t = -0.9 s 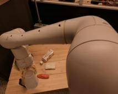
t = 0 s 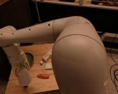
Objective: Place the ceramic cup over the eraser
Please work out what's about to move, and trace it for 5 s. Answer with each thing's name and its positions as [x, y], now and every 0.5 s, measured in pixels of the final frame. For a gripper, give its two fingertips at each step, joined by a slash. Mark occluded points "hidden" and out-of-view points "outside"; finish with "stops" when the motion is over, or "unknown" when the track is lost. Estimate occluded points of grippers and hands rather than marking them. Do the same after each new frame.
white ceramic cup: [25, 77] [23, 76] [23, 77] [22, 77] [22, 78] [21, 78] [22, 78] [22, 78] [22, 79] stops
robot's right gripper: [24, 71]/[25, 70] [23, 71]/[24, 70] [23, 71]/[24, 70] [22, 71]/[23, 71] [21, 72]/[22, 71] [20, 73]/[21, 72] [21, 73]/[22, 72] [22, 73]/[23, 72] [22, 74]/[23, 73] [19, 76]/[25, 72] [18, 78]/[28, 70]

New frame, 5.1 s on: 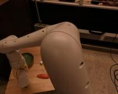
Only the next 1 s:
white ceramic cup: [23, 79] [27, 76] [29, 82]
black eraser: [23, 83] [26, 82] hidden
robot's right gripper: [17, 78]/[28, 70] [17, 78]/[29, 69] [16, 78]/[31, 67]

